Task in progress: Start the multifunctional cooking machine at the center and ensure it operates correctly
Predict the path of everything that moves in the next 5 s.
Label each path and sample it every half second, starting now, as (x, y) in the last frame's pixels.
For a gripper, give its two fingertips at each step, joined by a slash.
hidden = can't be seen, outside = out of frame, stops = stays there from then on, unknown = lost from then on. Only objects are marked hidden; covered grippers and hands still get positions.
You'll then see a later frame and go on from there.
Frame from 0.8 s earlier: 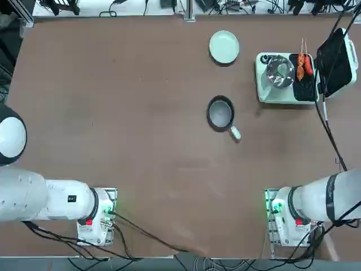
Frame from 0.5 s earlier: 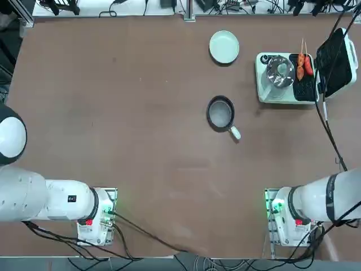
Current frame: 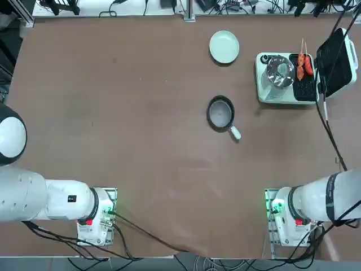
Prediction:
right gripper: (296, 15)/(315, 15) (285, 27)/(303, 28) (274, 35)/(290, 38) (263, 43)/(276, 49) (261, 50)/(272, 55) (261, 54)/(270, 58) (261, 56)/(268, 60) (262, 57)/(267, 60) stops

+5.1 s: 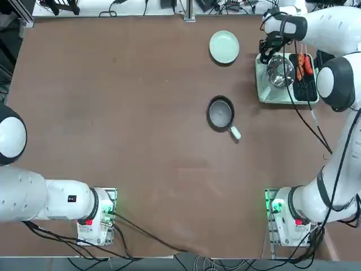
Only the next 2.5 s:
right gripper: (263, 59)/(266, 59) (263, 60)/(266, 58) (262, 56)/(265, 53) (260, 52)/(263, 49) (268, 29)/(283, 24) (278, 16)/(296, 15)

